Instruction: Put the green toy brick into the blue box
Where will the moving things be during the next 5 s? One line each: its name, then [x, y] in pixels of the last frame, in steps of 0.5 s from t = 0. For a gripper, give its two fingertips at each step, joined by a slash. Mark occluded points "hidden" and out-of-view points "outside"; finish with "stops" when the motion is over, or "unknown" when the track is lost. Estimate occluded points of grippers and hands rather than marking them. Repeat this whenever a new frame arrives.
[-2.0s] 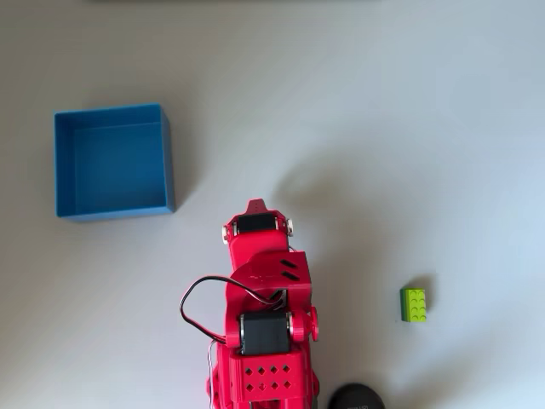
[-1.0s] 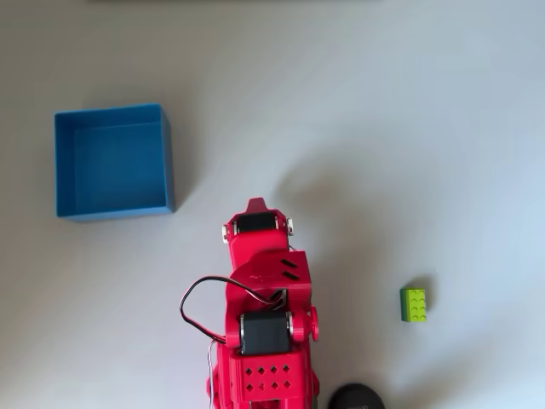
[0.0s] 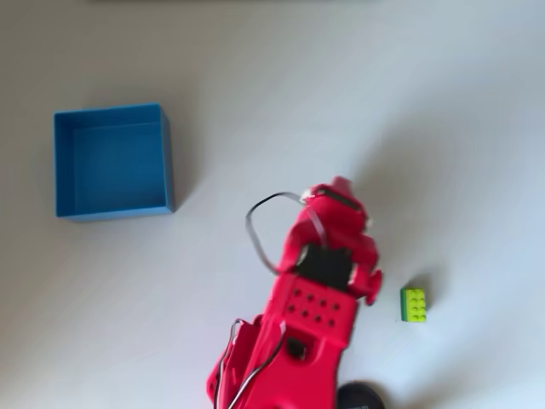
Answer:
green toy brick: [413, 305] hidden hidden hidden [413, 303] [398, 302] [394, 289] [380, 228] [346, 153] hidden hidden
red robot gripper: [342, 178]/[339, 186] [381, 221]/[371, 234] [410, 256]/[385, 277] [423, 282]/[387, 301] [429, 300]/[390, 316] [411, 303]/[387, 315] [406, 289]/[385, 301] [392, 223]/[375, 241] [335, 144]/[326, 165] [231, 134]/[232, 155] [134, 138]/[143, 158]

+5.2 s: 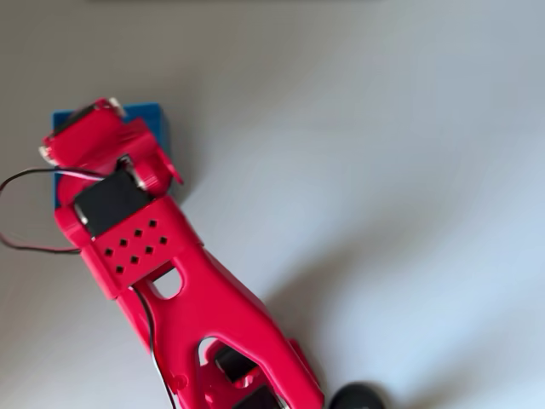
red robot gripper: [96, 143]/[109, 163] [99, 151]/[112, 170] [106, 153]/[118, 170] [102, 128]/[116, 169] [129, 137]/[142, 169] [234, 168]/[237, 192] [356, 204]/[348, 222] [349, 220]/[342, 233] [289, 225]/[288, 233] [265, 219]/[266, 226] [262, 211]/[263, 218]

